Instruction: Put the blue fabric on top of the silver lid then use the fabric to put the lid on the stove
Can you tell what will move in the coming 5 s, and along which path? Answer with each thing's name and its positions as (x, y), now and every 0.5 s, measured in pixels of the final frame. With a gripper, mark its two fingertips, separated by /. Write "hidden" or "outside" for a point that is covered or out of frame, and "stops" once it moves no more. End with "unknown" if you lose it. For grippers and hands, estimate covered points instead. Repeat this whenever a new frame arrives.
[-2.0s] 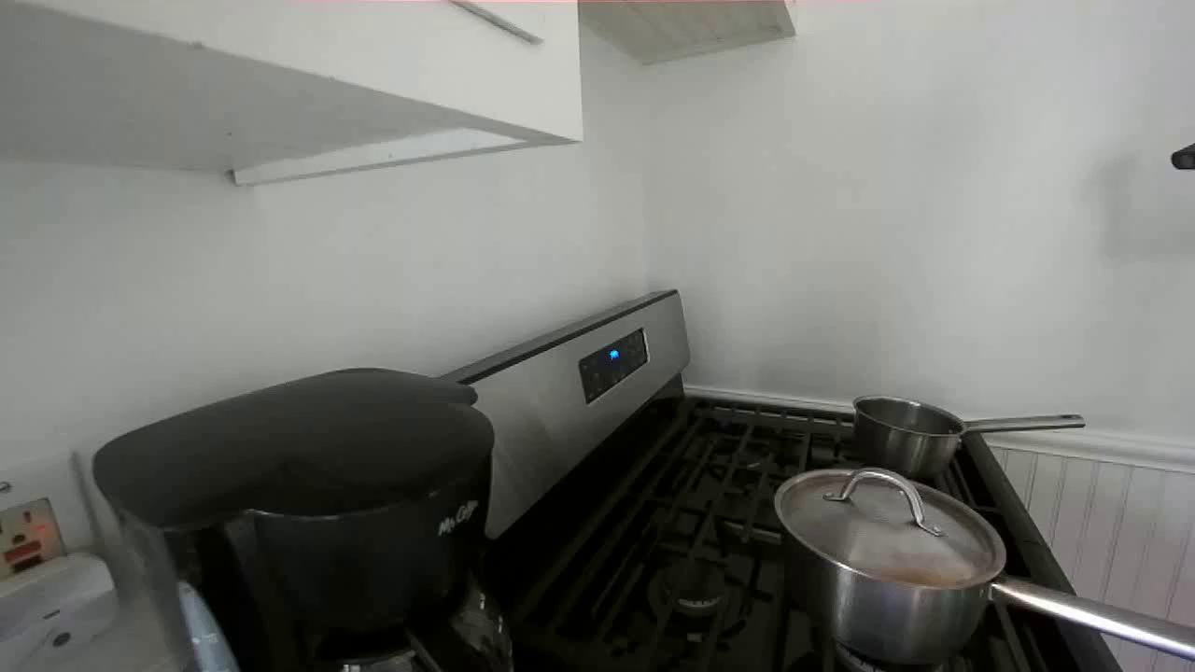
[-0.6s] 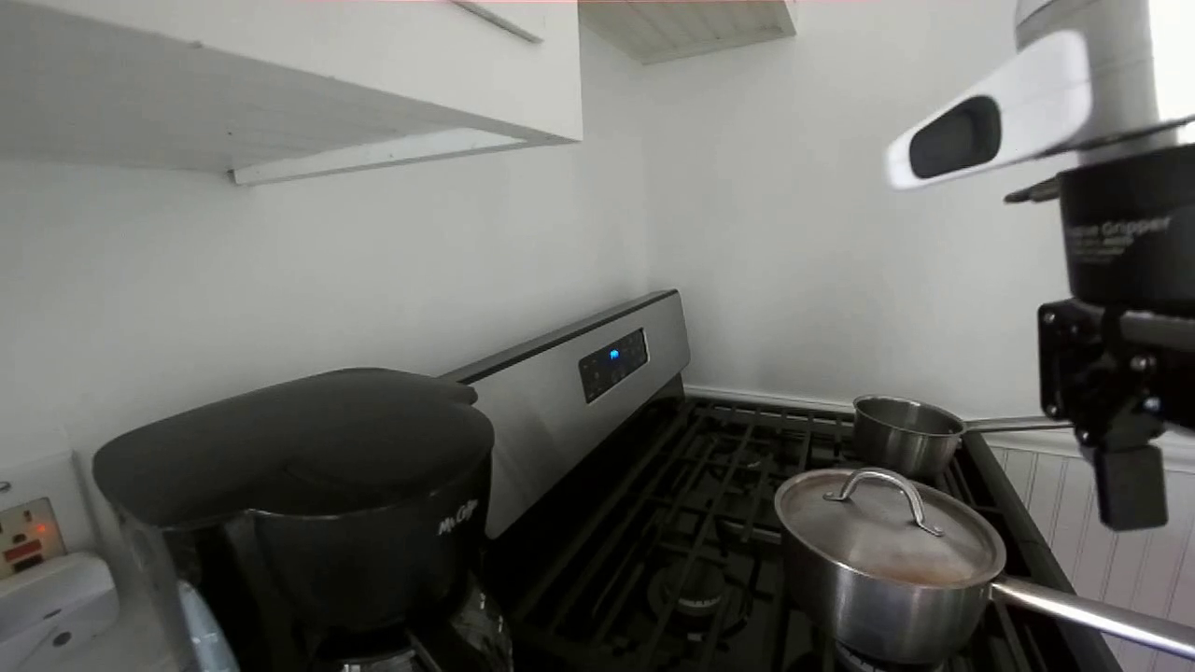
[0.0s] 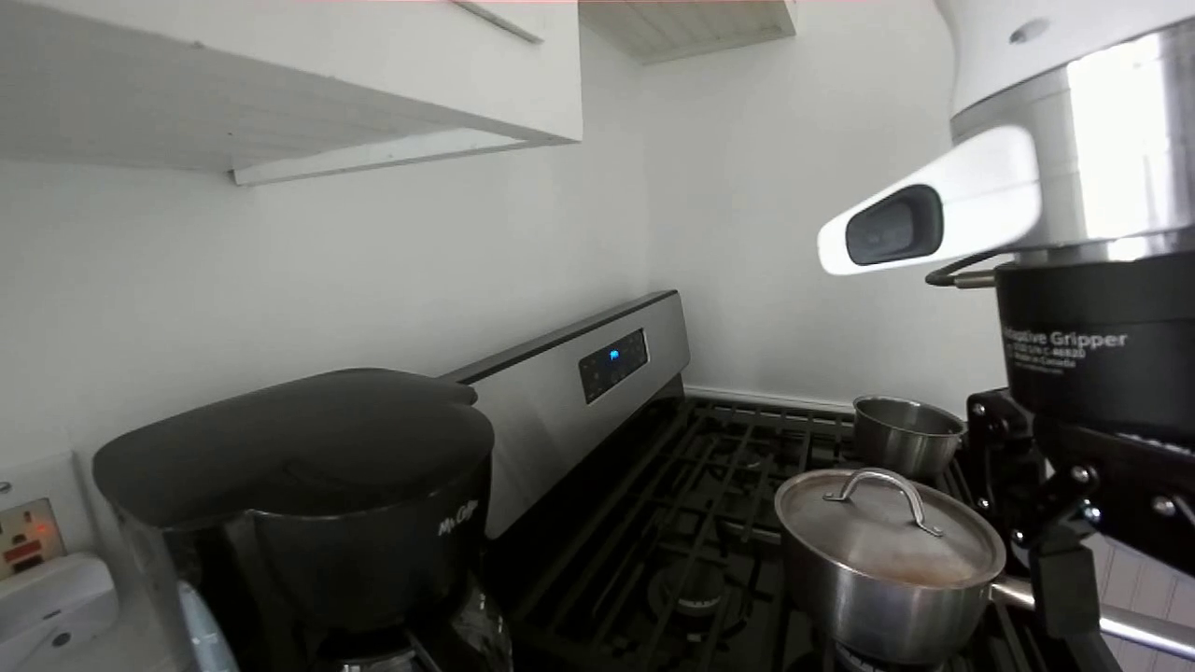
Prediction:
gripper: (1078, 638)/outside outside outside outside outside outside outside outside outside outside outside

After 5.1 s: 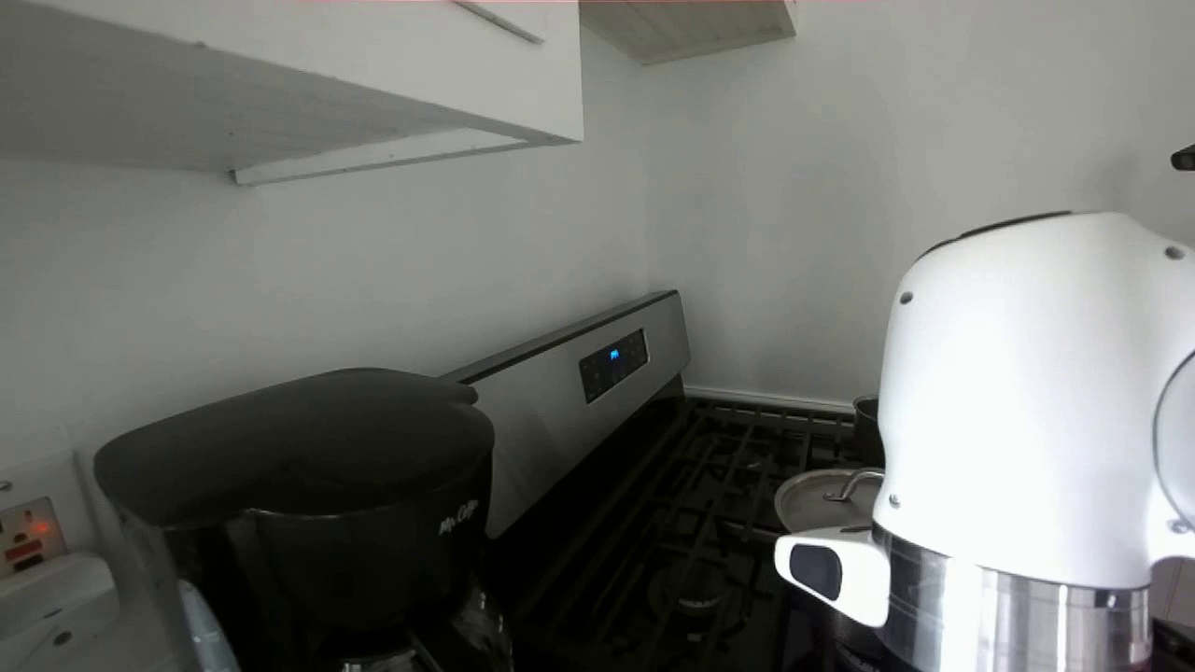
blue striped fabric: hidden hidden hidden hidden (872, 515) (888, 485) (904, 455) (917, 429) (897, 445) (877, 462) (884, 473)
gripper: outside outside outside (902, 602)/(903, 604) (910, 374)/(911, 374) (933, 283)/(933, 283) (937, 274)/(937, 275) (971, 338)/(971, 339) (943, 349)/(943, 349) (921, 401)/(921, 402) (930, 404)/(927, 435)

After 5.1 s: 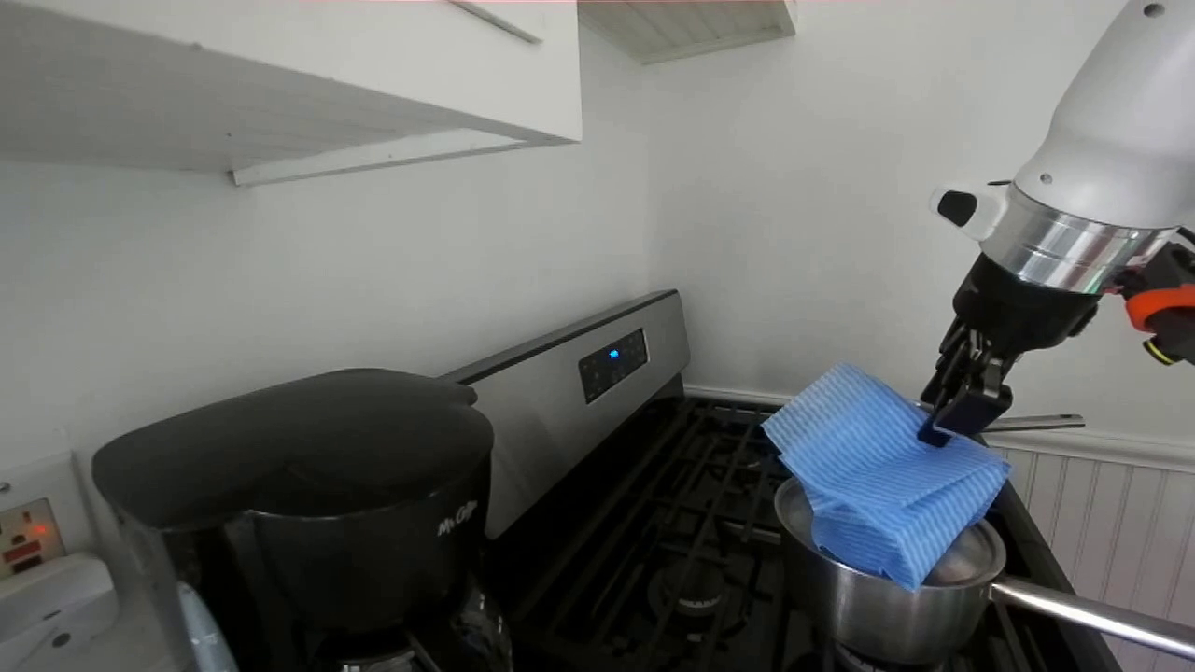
blue striped fabric: (885, 474) (879, 484) (873, 493) (863, 500) (868, 491) (869, 465) (862, 432) (860, 420) (840, 395) (788, 359) (755, 369)
silver pot lid: (889, 525) (889, 525) (889, 525) (889, 525) (889, 525) (886, 508) (879, 474) (878, 461) (854, 434) (796, 393) (765, 398)
gripper: (930, 404)/(927, 439) (923, 418)/(916, 479) (916, 458)/(907, 520) (881, 472)/(864, 518) (875, 496)/(869, 513) (875, 497)/(872, 502) (871, 472)/(868, 476) (865, 439)/(863, 443) (857, 430)/(854, 434) (791, 363)/(787, 366) (761, 380)/(757, 382)

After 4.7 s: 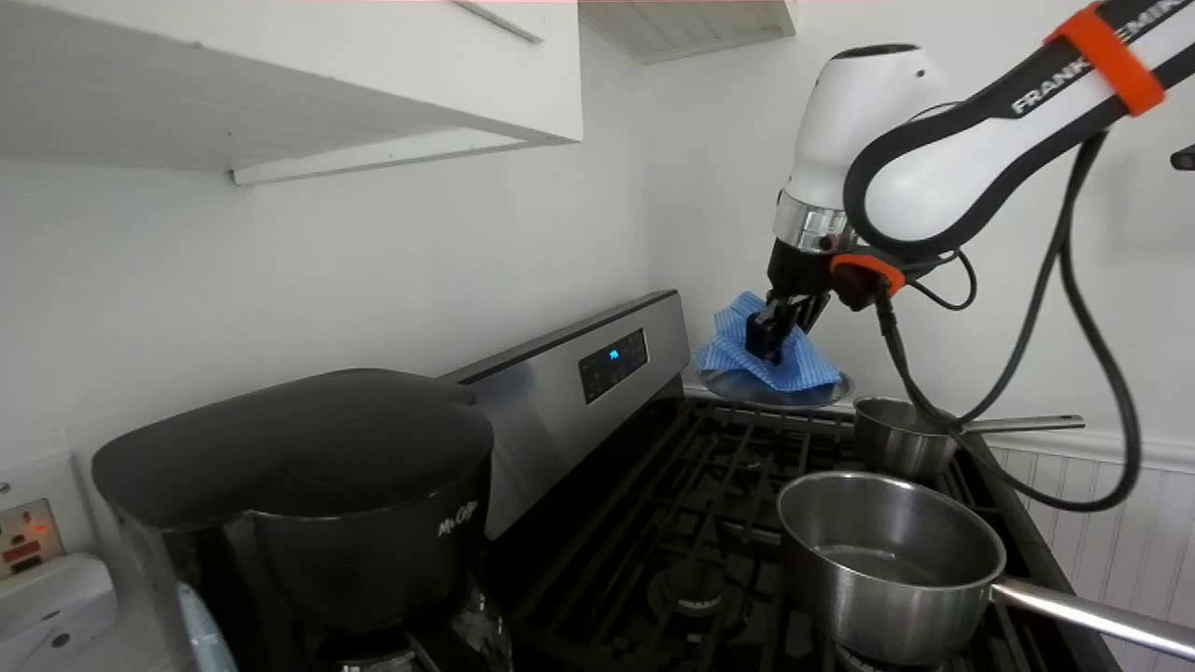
blue striped fabric: (766, 349) (750, 379) (749, 408) (749, 426) (746, 435) (743, 444) stops
silver pot lid: (773, 381) (761, 407) (760, 432) (758, 450) (757, 460) (755, 470) (754, 478) stops
gripper: (775, 363)/(770, 365) (760, 391)/(756, 394) (761, 420)/(757, 422) (759, 439)/(755, 441) (756, 457)/(752, 459) (752, 462)/(749, 464) (754, 461)/(746, 465) (759, 437)/(732, 452) (765, 409)/(727, 429) (775, 370)/(737, 390) (792, 336)/(755, 356)

